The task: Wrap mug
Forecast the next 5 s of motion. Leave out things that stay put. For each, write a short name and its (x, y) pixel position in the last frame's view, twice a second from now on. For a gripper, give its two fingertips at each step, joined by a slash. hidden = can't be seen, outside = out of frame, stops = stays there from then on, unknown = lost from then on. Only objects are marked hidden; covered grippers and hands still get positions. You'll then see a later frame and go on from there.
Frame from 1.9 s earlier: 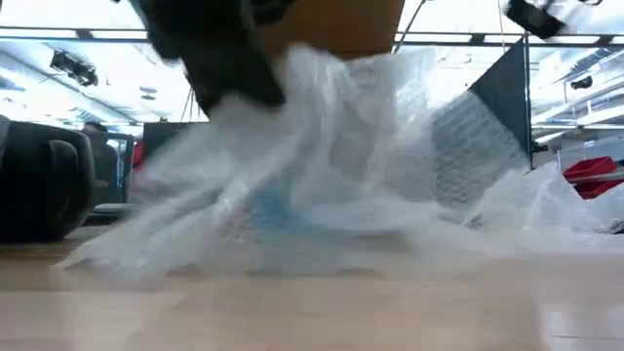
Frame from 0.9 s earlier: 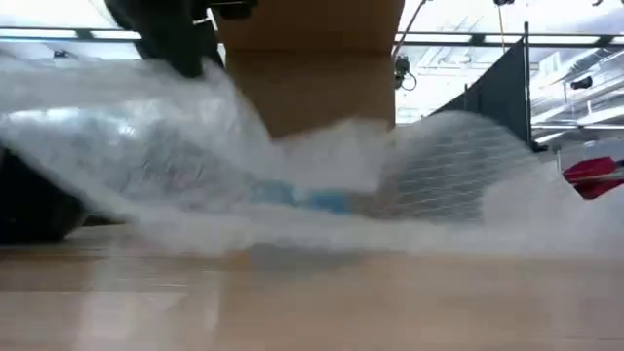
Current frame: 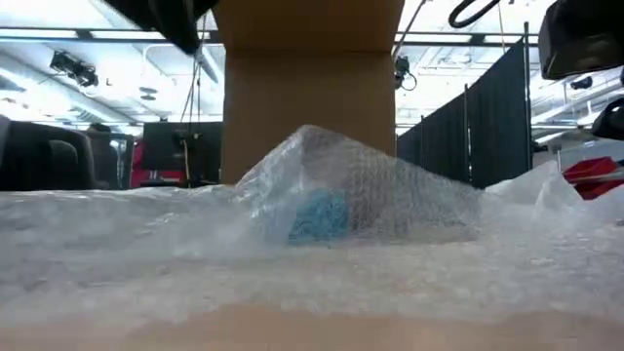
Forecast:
bubble wrap sheet: (312, 239) (312, 239) (312, 240) (312, 241) (306, 234) (299, 225) (293, 216) (297, 222) (312, 246) stops
left gripper: (156, 35)/(193, 54) (118, 132)/(210, 158) (173, 210)/(247, 210) (244, 222)/(253, 215) (247, 190)/(244, 184) (234, 152)/(234, 147) (220, 113)/(224, 109) (200, 171)/(209, 168) (219, 102)/(224, 98) (235, 91)/(241, 86) (236, 90)/(241, 85)

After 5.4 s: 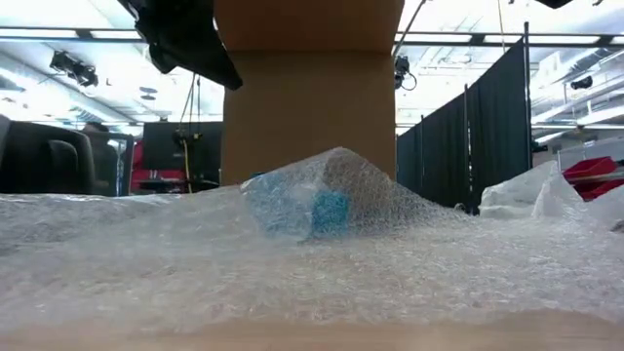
black mug: (41, 181) (41, 181) (41, 181) (41, 181) (41, 181) (41, 181) (41, 181) (41, 182) (43, 182) (44, 183) (96, 169)
left gripper: (236, 89)/(242, 84) (267, 52)/(272, 45) (293, 8)/(296, 3) outside outside outside (97, 64)/(106, 59) outside outside outside (68, 138)/(85, 134)

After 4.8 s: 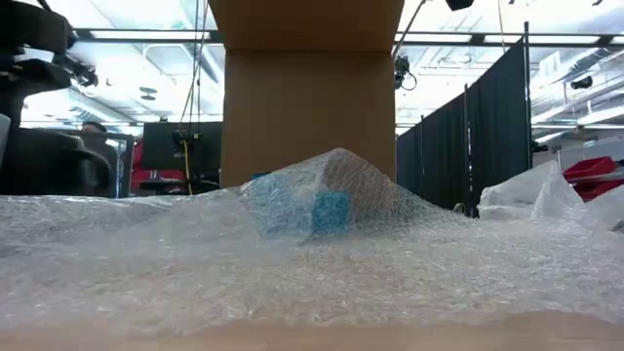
black mug: (45, 183) (172, 147) (300, 112) (397, 93) (375, 143) (374, 166) (382, 169) stops
left gripper: (12, 154)/(34, 150) (152, 113)/(161, 109) (292, 72)/(288, 67) (402, 49)/(387, 43) (387, 97)/(374, 88) (382, 97)/(359, 92) outside (206, 50)/(214, 45) (203, 47)/(210, 42) outside outside
right gripper: outside outside outside outside outside outside outside (587, 194)/(597, 194) (577, 227)/(594, 228) (535, 197)/(549, 197) (493, 154)/(506, 155)

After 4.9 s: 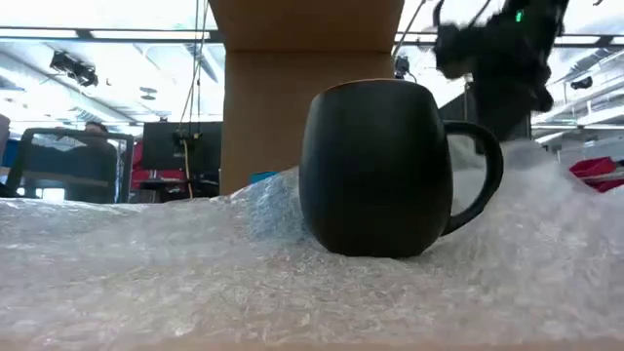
bubble wrap sheet: (322, 249) (330, 243) (339, 237) (348, 229) (355, 219) (356, 216) (357, 215) (359, 213) stops
left gripper: outside outside outside (452, 118)/(405, 115) (436, 118)/(406, 115) (436, 118)/(417, 115) (434, 113)/(420, 110) (422, 104)/(412, 101) (410, 95)/(405, 92) (398, 89)/(394, 86) (383, 81)/(384, 77)
right gripper: (495, 159)/(505, 159) (485, 134)/(509, 140) (474, 108)/(513, 121) (475, 71)/(523, 85) outside outside outside outside (608, 45)/(620, 43) (582, 18)/(594, 20) (555, 13)/(566, 14)

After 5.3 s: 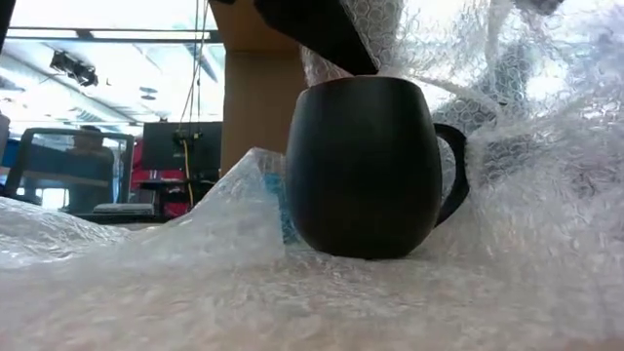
bubble wrap sheet: (361, 213) (361, 213) (356, 210) (356, 210) (356, 210) (347, 214) (332, 221) (329, 224) (331, 224) (330, 223) (327, 222)
black mug: (368, 168) (366, 168) (353, 163) (353, 163) (353, 163) (352, 159) (350, 152) (352, 153) stops
left gripper: (373, 76)/(377, 71) (364, 56)/(371, 51) (334, 36)/(342, 30) (336, 42)/(344, 36) (338, 47)/(345, 41) (317, 49)/(325, 42) (282, 47)/(290, 40) (279, 39)/(287, 31) (291, 31)/(297, 23) outside outside
right gripper: (539, 14)/(550, 13) (530, 16)/(541, 15) (523, 22)/(532, 20) outside outside outside outside outside outside outside outside

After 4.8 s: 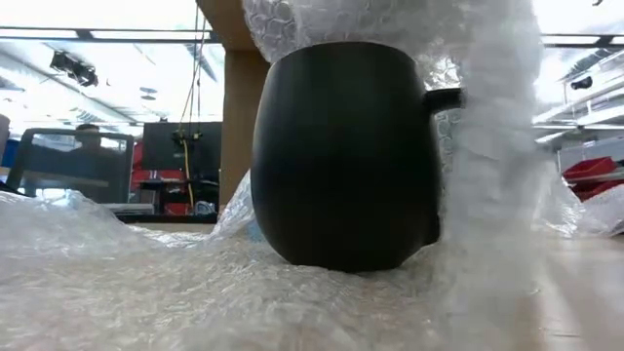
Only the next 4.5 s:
bubble wrap sheet: (327, 222) (327, 220) (339, 218) (351, 216) (327, 222) (339, 221) (351, 219) (361, 230) (361, 230) (361, 222)
black mug: (355, 157) (355, 157) (355, 157) (355, 157) (350, 157) (361, 158) (372, 159) (449, 158) (475, 159) (486, 164)
left gripper: outside outside outside (298, 40)/(308, 32) (297, 40)/(313, 25) (277, 97)/(299, 80) (257, 154)/(285, 135) (341, 136)/(348, 125) (371, 119)/(379, 112) (371, 117)/(381, 109)
right gripper: outside outside outside outside (437, 31)/(449, 27) (404, 33)/(417, 31) (371, 34)/(385, 34) (436, 68)/(450, 68) (455, 83)/(470, 83) (458, 83)/(473, 83)

